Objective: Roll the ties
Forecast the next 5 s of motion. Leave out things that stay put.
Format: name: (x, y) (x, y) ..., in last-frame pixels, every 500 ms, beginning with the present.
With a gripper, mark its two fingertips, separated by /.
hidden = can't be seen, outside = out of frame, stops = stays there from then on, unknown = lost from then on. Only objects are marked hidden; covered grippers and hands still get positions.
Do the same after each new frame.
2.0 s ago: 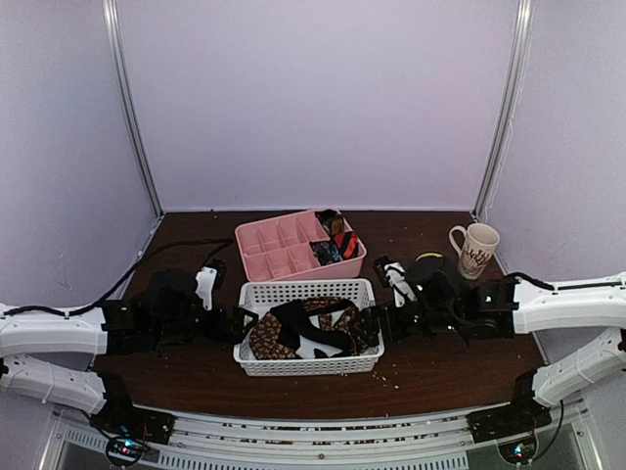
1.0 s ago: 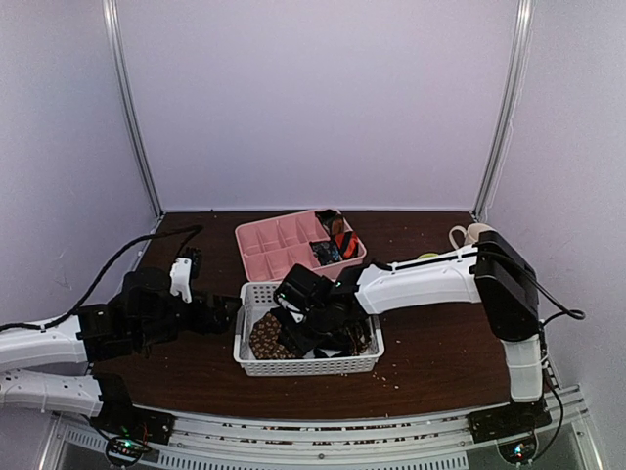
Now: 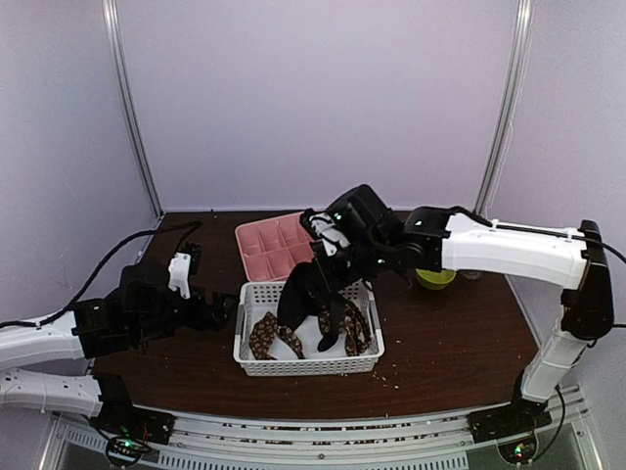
black tie: (312, 299) (383, 210) (473, 242) (447, 268) (387, 290) (350, 320) (356, 339) (380, 332) (386, 331) (383, 330) (363, 331)
white perforated basket: (308, 327) (308, 327) (301, 328) (237, 338) (161, 341) (155, 339) stops
brown patterned tie: (310, 329) (310, 329) (303, 330) (243, 338) (167, 341) (158, 338) stops
left gripper: (235, 307)/(240, 297) (284, 309)/(296, 294) (405, 325)/(418, 314) (338, 348)/(349, 337) (256, 324)/(267, 311) (240, 302)/(250, 289) (254, 299)/(264, 287) (275, 313)/(285, 301) (354, 376)/(363, 368) (355, 369)/(364, 360) (337, 356)/(345, 347)
right gripper: (318, 275)/(315, 268) (401, 182)/(401, 175) (482, 217)/(482, 209) (450, 243)/(451, 236) (388, 264)/(389, 257) (349, 295)/(349, 288) (354, 325)/(353, 318) (395, 340)/(393, 331) (422, 318)/(416, 307) (395, 350)/(394, 336) (358, 336)/(358, 329)

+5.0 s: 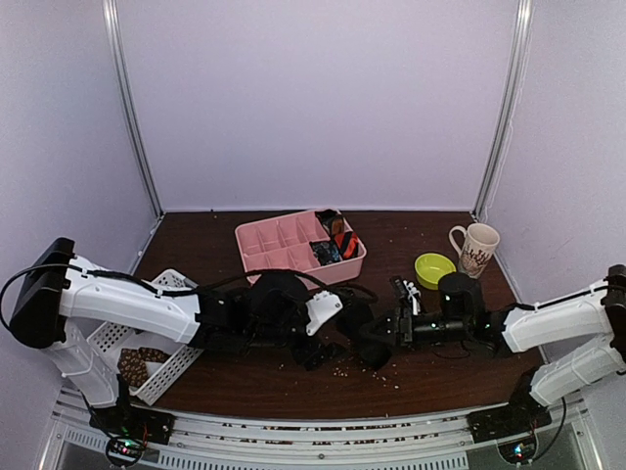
black tie: (364, 331) (346, 337) (333, 339) (346, 328) (348, 324) (347, 322) (348, 322) (353, 320) (344, 313) (279, 318) (262, 298)
left gripper: (338, 356)/(346, 348) (316, 352)/(324, 342) (316, 370)/(322, 361) (348, 356)/(356, 346) (350, 363)/(358, 354) (333, 387)/(342, 378) (329, 382)/(337, 374) (342, 364)/(349, 358) (353, 288)/(355, 283) (317, 248)/(319, 242) (301, 229)/(303, 223)
right gripper: (360, 336)/(360, 329) (325, 338)/(325, 331) (314, 326)/(314, 319) (350, 304)/(349, 296) (364, 319)/(360, 308) (365, 310)/(364, 298) (369, 288)/(368, 281) (378, 290)/(377, 284) (386, 294)/(386, 288) (330, 314)/(329, 306) (282, 337)/(297, 312)

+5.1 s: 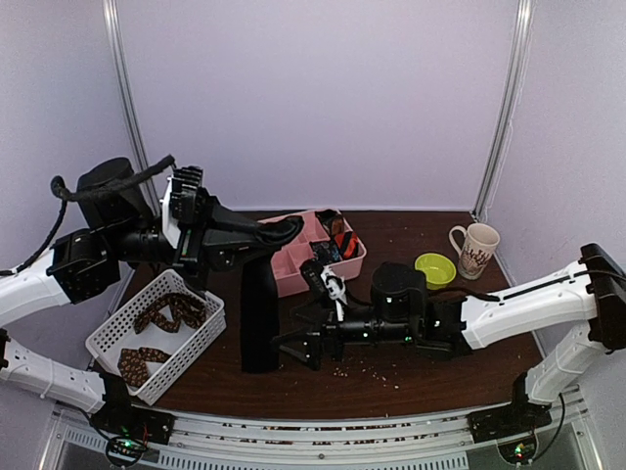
black tie: (262, 292) (265, 291) (337, 276) (362, 324) (377, 363) (375, 363) (360, 332) (360, 336) (360, 333) (361, 333) (385, 334)
left gripper: (299, 226)/(301, 220) (290, 213)/(291, 207) (297, 280)/(299, 274) (292, 312)/(288, 298) (297, 342)/(291, 324) (325, 370)/(328, 366) (284, 344)/(286, 339) (280, 341)/(282, 336) (278, 340)/(280, 335) (279, 341)/(281, 336) (293, 353)/(295, 348)
right gripper: (272, 342)/(291, 312) (261, 326)/(263, 320) (364, 283)/(367, 276) (380, 327)/(378, 321) (385, 364)/(379, 358) (388, 358)/(384, 351) (385, 321)/(381, 314) (389, 342)/(385, 331) (394, 334)/(394, 323) (406, 315)/(401, 308) (452, 314)/(451, 308)

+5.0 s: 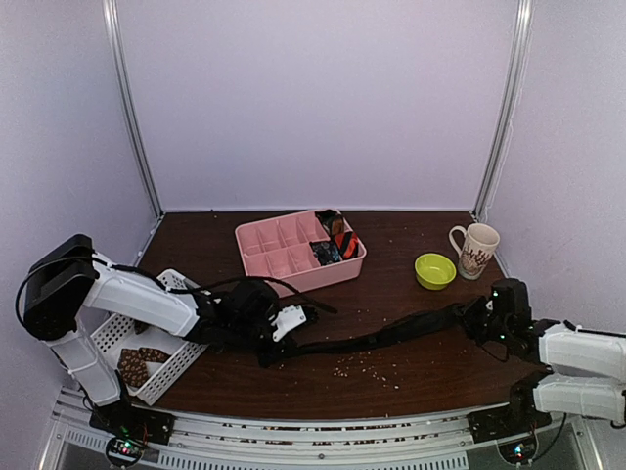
left gripper: (294, 353)/(296, 349) (299, 357)/(301, 352) (295, 356)/(297, 352) (295, 356)/(297, 351) (295, 356)/(297, 351) (295, 355)/(297, 350) (295, 354)/(297, 349) (292, 353)/(295, 348) (280, 339)/(290, 331) (275, 361)/(286, 351) (278, 369)/(285, 357)
right gripper: (456, 314)/(455, 308) (466, 300)/(461, 288) (434, 308)/(427, 300) (426, 316)/(420, 307) (426, 320)/(420, 313) (423, 319)/(419, 314) (436, 313)/(432, 308) (435, 323)/(430, 316) (414, 284)/(410, 272) (351, 291)/(349, 284) (312, 336)/(309, 330)

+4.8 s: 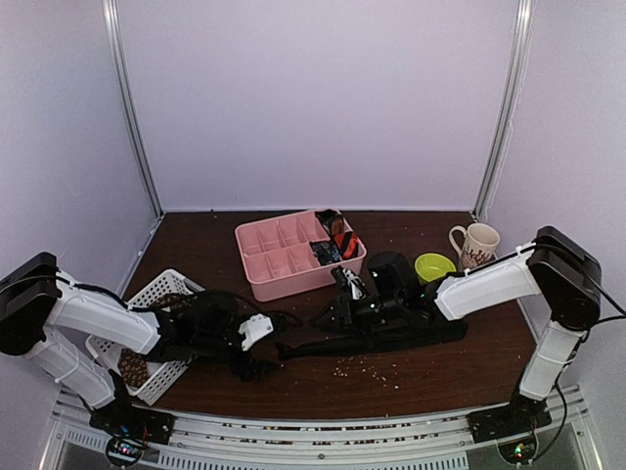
left gripper: (271, 372)/(281, 363) (285, 366)/(290, 350) (293, 363)/(298, 351) (293, 363)/(299, 351) (300, 359)/(304, 349) (316, 352)/(318, 344) (319, 352)/(321, 344) (322, 353)/(325, 343) (319, 358)/(323, 343) (311, 361)/(312, 331) (320, 357)/(315, 327)
right gripper: (314, 327)/(310, 320) (309, 347)/(307, 341) (306, 355)/(305, 350) (306, 354)/(305, 348) (308, 353)/(307, 348) (316, 353)/(314, 347) (329, 338)/(327, 331) (327, 341)/(325, 334) (320, 345)/(318, 339) (313, 350)/(311, 344) (327, 349)/(325, 342)

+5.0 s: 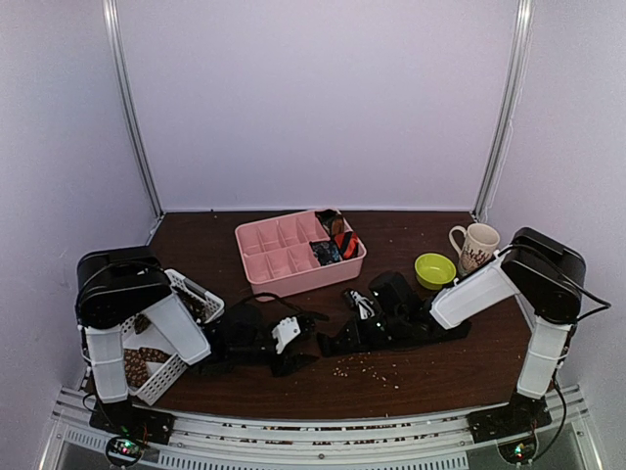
left gripper: (320, 357)/(315, 327) (327, 354)/(326, 336) (327, 358)/(319, 326) (329, 354)/(327, 338) (328, 353)/(330, 342) (330, 353)/(333, 342) (332, 353)/(335, 343) (326, 358)/(325, 332) (330, 356)/(330, 334) (332, 359)/(332, 334) (334, 358)/(335, 337)
right gripper: (327, 349)/(325, 342) (328, 348)/(326, 341) (327, 348)/(325, 341) (327, 347)/(325, 340) (328, 349)/(326, 342) (328, 347)/(326, 340) (328, 346)/(326, 339) (333, 348)/(331, 342) (337, 347)/(336, 340) stops

